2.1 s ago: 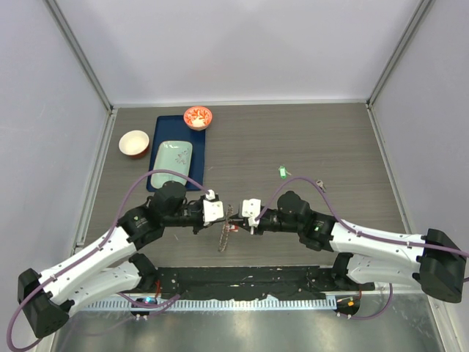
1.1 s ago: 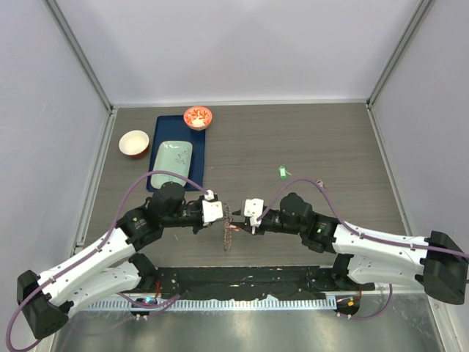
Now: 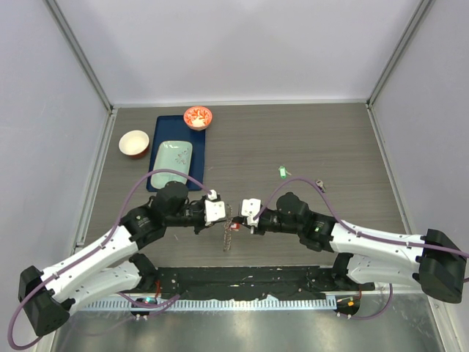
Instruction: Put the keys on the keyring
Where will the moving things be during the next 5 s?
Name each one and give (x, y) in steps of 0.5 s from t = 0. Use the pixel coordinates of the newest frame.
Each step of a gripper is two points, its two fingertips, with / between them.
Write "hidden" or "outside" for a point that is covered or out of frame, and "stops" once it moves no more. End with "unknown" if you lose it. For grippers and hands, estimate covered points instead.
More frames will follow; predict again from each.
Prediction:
robot's right gripper: (232, 220)/(232, 220) (233, 220)/(233, 220) (231, 220)/(231, 220) (229, 219)/(230, 209) (236, 223)/(237, 216) (233, 219)/(234, 215) (234, 221)/(234, 217) (233, 221)/(233, 218) (233, 219)/(233, 219) (233, 219)/(233, 219) (233, 214)/(233, 214)

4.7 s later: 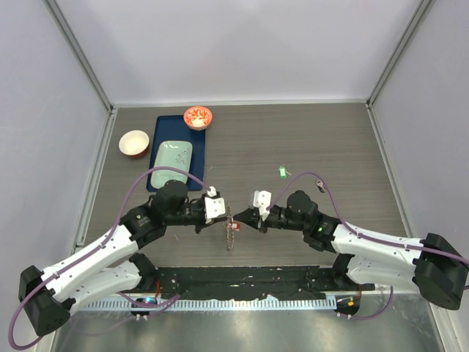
key with red tag: (235, 226) (236, 226) (236, 226) (234, 226) (234, 226) (234, 225) (231, 223) (235, 223) (236, 224) (244, 225) (245, 225)
robot's left gripper: (227, 218)/(227, 218) (227, 219)/(227, 219) (227, 219)/(227, 219) (226, 216)/(226, 216) (225, 215)/(225, 215) (225, 213)/(225, 213) (228, 207)/(228, 207) (224, 198)/(229, 204) (225, 202)/(232, 213) (232, 208)/(234, 213) (239, 207)/(241, 213)
robot's right gripper: (234, 217)/(234, 217) (233, 215)/(233, 215) (235, 220)/(238, 209) (233, 218)/(237, 208) (230, 221)/(233, 211) (229, 215)/(229, 215) (230, 211)/(230, 211) (235, 206)/(235, 206) (240, 206)/(240, 206) (242, 208)/(242, 208) (242, 210)/(242, 210)

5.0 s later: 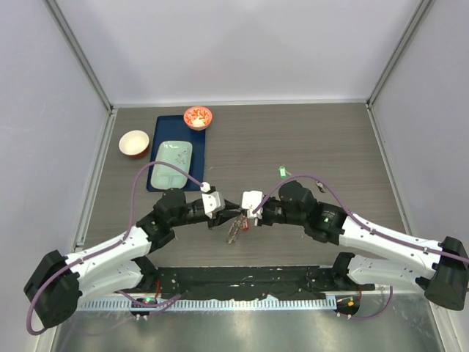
large metal keyring: (237, 225) (237, 225) (237, 219) (233, 212) (230, 210) (230, 209) (233, 216) (234, 222) stops
key with red tag: (245, 225) (245, 225) (245, 224) (243, 217) (237, 215) (234, 211) hidden hidden hidden hidden hidden
robot's left gripper: (240, 207)/(241, 212) (238, 208)/(239, 212) (236, 202)/(236, 202) (229, 196)/(229, 196) (225, 194)/(225, 194) (226, 193)/(226, 193) (215, 187)/(221, 193) (229, 197)/(236, 210) (237, 200)/(241, 212) (243, 204)/(245, 209) (243, 205)/(243, 205)
robot's right gripper: (242, 210)/(242, 210) (242, 210)/(242, 210) (242, 205)/(242, 205) (236, 201)/(236, 201) (235, 198)/(235, 198) (231, 199)/(231, 199) (241, 204)/(241, 204) (243, 209)/(243, 209) stops

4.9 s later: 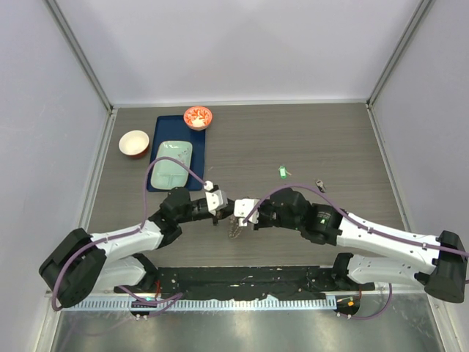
large metal keyring: (237, 222) (247, 220) (241, 219) (243, 221) (244, 222) hidden (240, 219) (242, 222) (243, 224) (239, 224) (235, 224)
robot's left gripper: (244, 206)/(244, 206) (234, 193)/(234, 193) (236, 196)/(240, 204) (242, 205)/(245, 216) (239, 205)/(243, 216) (241, 205)/(245, 217) (241, 205)/(245, 217) (243, 206)/(244, 210) (242, 207)/(242, 207) (237, 205)/(237, 206) (234, 206)/(234, 206)

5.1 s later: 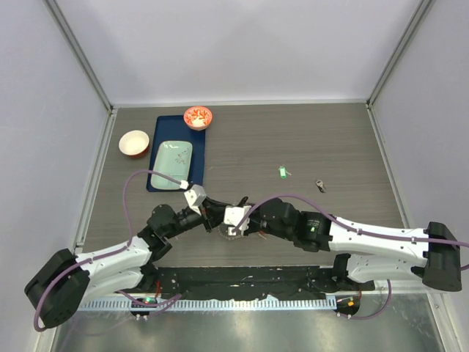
large metal keyring: (234, 224) (237, 224) (239, 224) (239, 226) (238, 227) (239, 228) (239, 228) (242, 227) (252, 229) (243, 228) (245, 234)
robot's left gripper: (233, 205)/(234, 207) (228, 202)/(233, 212) (231, 199)/(236, 212) (237, 203)/(240, 217) (242, 209)/(243, 219) (245, 215)/(245, 219) (247, 218)/(247, 218) (245, 211)/(245, 211) (238, 199)/(238, 199) (241, 206)/(244, 215) (243, 214)/(247, 230)
robot's right gripper: (239, 208)/(239, 208) (245, 211)/(245, 211) (247, 213)/(247, 213) (247, 215)/(247, 215) (246, 218)/(246, 218) (246, 218)/(246, 218) (246, 219)/(246, 219) (250, 213)/(250, 213) (252, 216)/(252, 216) (252, 215)/(252, 215) (247, 215)/(247, 215)

